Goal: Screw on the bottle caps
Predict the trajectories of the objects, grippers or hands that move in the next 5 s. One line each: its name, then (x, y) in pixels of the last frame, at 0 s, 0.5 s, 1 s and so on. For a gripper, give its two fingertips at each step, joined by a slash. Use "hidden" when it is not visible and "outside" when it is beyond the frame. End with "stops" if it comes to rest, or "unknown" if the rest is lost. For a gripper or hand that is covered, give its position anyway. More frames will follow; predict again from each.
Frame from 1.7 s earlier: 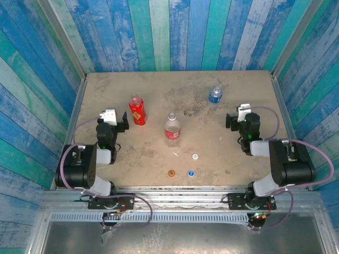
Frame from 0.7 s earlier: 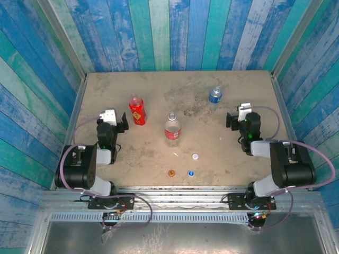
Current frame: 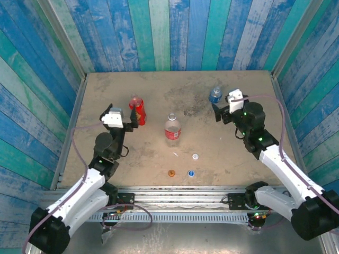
robot's left gripper: (113, 105)/(134, 106) (158, 116)/(171, 132) (164, 118)/(176, 132) (167, 120)/(179, 133) (169, 120)/(179, 131) (171, 121)/(179, 129) (171, 119)/(181, 130) (173, 119)/(181, 129) (175, 121)/(182, 130) (178, 123)/(184, 133) (178, 122)/(184, 132)
robot's right gripper: (213, 104)/(233, 95) (189, 122)/(204, 106) (189, 122)/(204, 107) (188, 123)/(203, 108) (188, 123)/(203, 108) (189, 124)/(204, 109) (189, 124)/(204, 110) (189, 124)/(204, 110) (195, 127)/(213, 118) (195, 146)/(205, 141) (192, 155)/(199, 151)

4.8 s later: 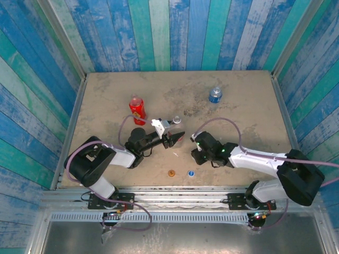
white bottle cap: (195, 157) hidden hidden hidden hidden hidden (234, 166) (234, 169) (234, 172) stops
robot's right gripper: (192, 154)/(200, 150) (192, 157)/(198, 153) (194, 157)/(199, 154) (193, 143)/(199, 140) (192, 131)/(198, 127) (183, 118)/(189, 113) (190, 117)/(197, 113) (227, 139)/(243, 141) (229, 160)/(237, 162) (226, 168)/(233, 170) (228, 171)/(233, 172)

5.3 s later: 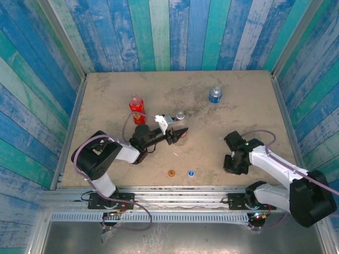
clear bottle with red label: (180, 129) (182, 125) (183, 120) stops
white bottle cap: hidden (231, 170) (231, 170) (231, 170) (231, 170) hidden hidden hidden (202, 143) (198, 141) (191, 137)
robot's left gripper: (181, 119)/(187, 128) (182, 115)/(188, 124) (183, 107)/(190, 117) (183, 108)/(191, 119) (181, 109)/(190, 122) (176, 109)/(188, 124) (171, 113)/(183, 128) (168, 115)/(180, 129) (166, 116)/(177, 129) (170, 126)/(177, 132) (183, 130)/(183, 134)
robot's right gripper: (228, 171)/(231, 172) (227, 163)/(227, 163) (227, 163)/(231, 164) (226, 167)/(230, 168) (226, 169)/(228, 169) (226, 168)/(226, 168) (224, 166)/(228, 167) (225, 168)/(226, 168) (212, 151)/(212, 151) (195, 144)/(195, 144) (190, 141)/(190, 141)

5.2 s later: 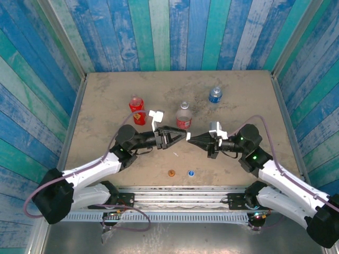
white bottle cap: (189, 136) (188, 135) (187, 135) (187, 134) (188, 136) (191, 141) hidden hidden hidden hidden (199, 157)
robot's left gripper: (186, 132)/(185, 135) (190, 135)/(190, 137) (189, 135)/(190, 136) (189, 134)/(189, 136) (186, 133)/(187, 135) (193, 145)/(196, 149) (198, 155)/(202, 158) (197, 155)/(202, 161) (194, 153)/(202, 162) (194, 140)/(206, 154) (177, 131)/(191, 146)
robot's right gripper: (189, 141)/(189, 140) (188, 139)/(188, 139) (187, 139)/(187, 139) (187, 142)/(188, 135) (199, 136)/(206, 125) (213, 126)/(223, 120) (220, 125)/(232, 120) (218, 126)/(239, 118) stops

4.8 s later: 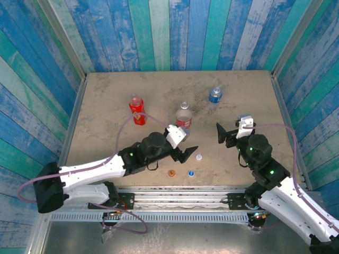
clear bottle with red label: (184, 120) (184, 120) (184, 120) (184, 120) (184, 121) (182, 123) (181, 126) stops
robot's left gripper: (184, 132)/(197, 147) (166, 126)/(182, 138) (173, 116)/(187, 127) (178, 110)/(192, 121) (181, 110)/(192, 120) (183, 112)/(192, 121) (180, 119)/(188, 128) stops
robot's right gripper: (218, 123)/(239, 118) (215, 125)/(236, 120) (213, 126)/(233, 120) (213, 126)/(233, 120) (214, 125)/(234, 120) (211, 130)/(229, 123) (198, 151)/(209, 144) (196, 157)/(204, 153) (196, 158)/(202, 154) (197, 158)/(201, 155) (194, 143)/(199, 141)

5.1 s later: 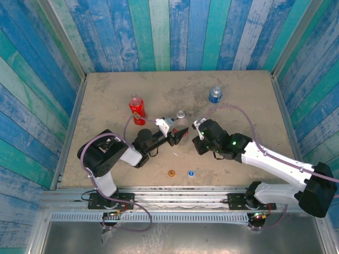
white bottle cap: hidden (190, 120) (183, 114) hidden hidden hidden hidden hidden hidden hidden hidden
robot's right gripper: (194, 141)/(198, 138) (190, 126)/(195, 122) (179, 115)/(184, 111) stops

